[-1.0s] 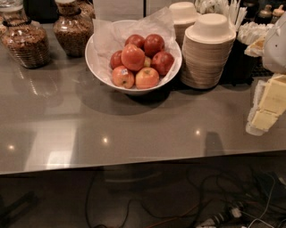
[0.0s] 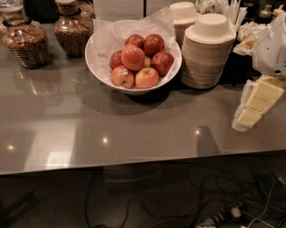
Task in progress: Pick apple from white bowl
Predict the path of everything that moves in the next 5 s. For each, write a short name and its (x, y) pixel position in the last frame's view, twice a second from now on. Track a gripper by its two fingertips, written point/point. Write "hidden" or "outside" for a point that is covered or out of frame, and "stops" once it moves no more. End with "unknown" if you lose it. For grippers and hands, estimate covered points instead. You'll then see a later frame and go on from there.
robot gripper: (237, 127)/(235, 50) (205, 106)/(212, 35) (177, 82)/(191, 17) (155, 72)/(167, 12) (148, 68)/(159, 11) (142, 70)/(153, 14) (129, 69)/(139, 22) (124, 68)/(133, 32) (123, 72)/(134, 35) (123, 73)/(134, 38) (124, 74)/(133, 41)

